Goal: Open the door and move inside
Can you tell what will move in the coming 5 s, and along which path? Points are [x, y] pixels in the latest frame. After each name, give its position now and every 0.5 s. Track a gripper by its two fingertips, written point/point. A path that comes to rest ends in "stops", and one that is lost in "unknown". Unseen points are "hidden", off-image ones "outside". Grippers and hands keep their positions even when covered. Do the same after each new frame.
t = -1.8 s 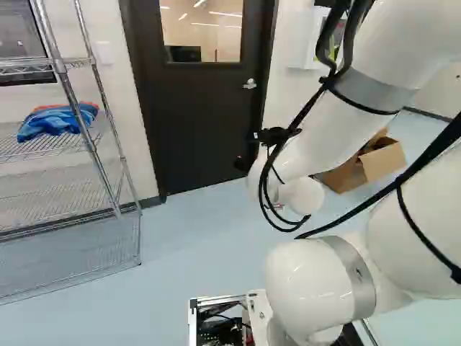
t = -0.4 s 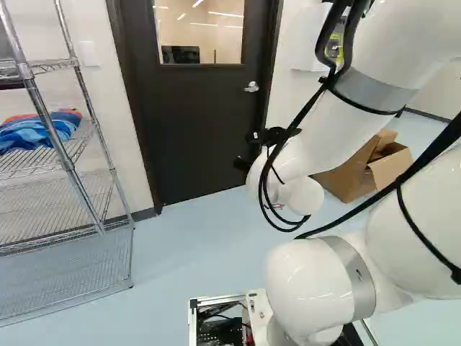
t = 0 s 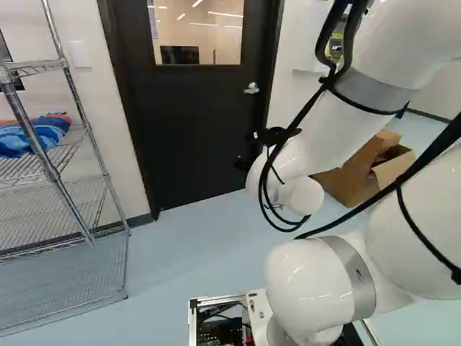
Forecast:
dark door with window: [199, 94] [196, 97] [197, 100] [203, 104] [202, 107] [198, 112] [196, 115] stops
robot's right gripper: [239, 157]/[270, 155] [239, 157]/[270, 155] [239, 157]/[270, 155] [239, 157]/[270, 155] [239, 157]/[270, 155] [239, 157]/[270, 155] [239, 157]/[270, 155] [239, 157]/[270, 155] [238, 148]/[269, 147] [237, 138]/[268, 137] [237, 128]/[268, 127]

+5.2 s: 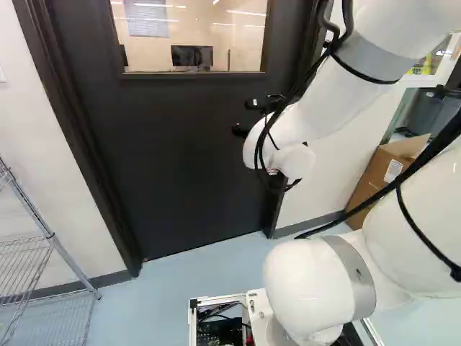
robot's right gripper: [237, 124]/[268, 123] [236, 112]/[267, 112] [235, 104]/[265, 104] [234, 104]/[263, 104] [234, 112]/[262, 112] [234, 120]/[261, 120] [234, 124]/[262, 123] [239, 127]/[269, 127] [245, 123]/[276, 124] [246, 115]/[277, 115] [246, 106]/[277, 107]

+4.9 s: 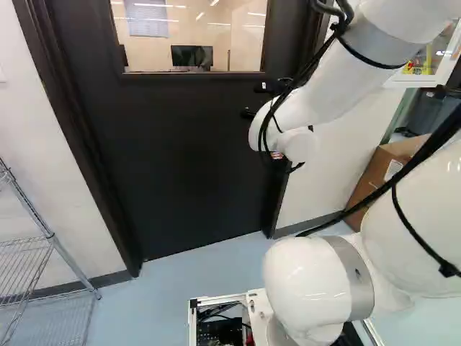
robot's right gripper: [246, 107]/[277, 108] [245, 105]/[275, 105] [243, 102]/[272, 103] [242, 106]/[271, 106] [242, 114]/[270, 114] [241, 121]/[268, 121] [241, 128]/[267, 128] [242, 127]/[268, 128] [245, 123]/[270, 129] [239, 120]/[263, 126] [233, 118]/[256, 124]

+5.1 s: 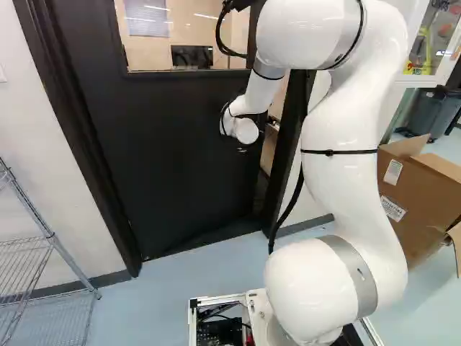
dark door with window: [187, 112] [185, 110] [184, 109] [183, 109] [182, 108] [181, 107] [174, 105] [168, 104] [164, 102] stops
robot's right gripper: [232, 117]/[255, 123] [226, 115]/[249, 121] [222, 114]/[244, 119] [221, 116]/[243, 120] [206, 122]/[229, 122] [193, 123]/[216, 120] [186, 121]/[208, 118] [182, 120]/[205, 117] [182, 120]/[205, 117] [184, 123]/[207, 119] [187, 126]/[211, 122]

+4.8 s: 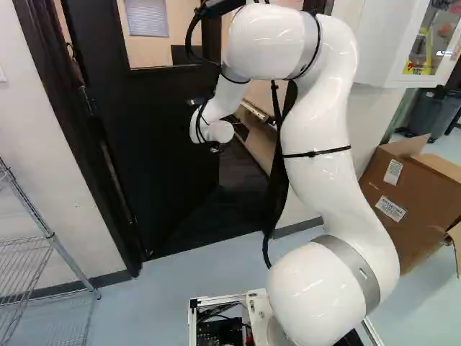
dark door with window: [164, 102] [164, 102] [164, 102] [164, 102] [164, 102] [164, 102] [164, 102] [164, 102] [164, 102] [171, 102] [187, 102]
robot's right gripper: [186, 125]/[209, 121] [189, 128]/[214, 124] [193, 132]/[218, 128] [197, 137]/[223, 131] [204, 141]/[231, 135] [213, 145]/[241, 140] [222, 148]/[251, 143] stops

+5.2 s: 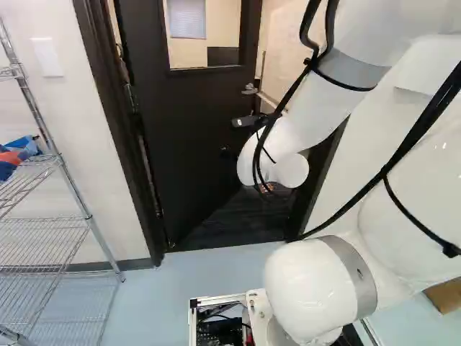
dark door with window: [196, 102] [217, 103] [220, 106] [223, 108] [226, 111] [229, 114] stops
robot's right gripper: [224, 149]/[253, 144] [224, 149]/[253, 144] [224, 149]/[253, 144] [224, 149]/[253, 144] [224, 149]/[253, 144] [224, 149]/[253, 144] [224, 148]/[253, 144] [227, 145]/[256, 143] [231, 141]/[260, 143] [235, 139]/[264, 144] [234, 137]/[261, 143]

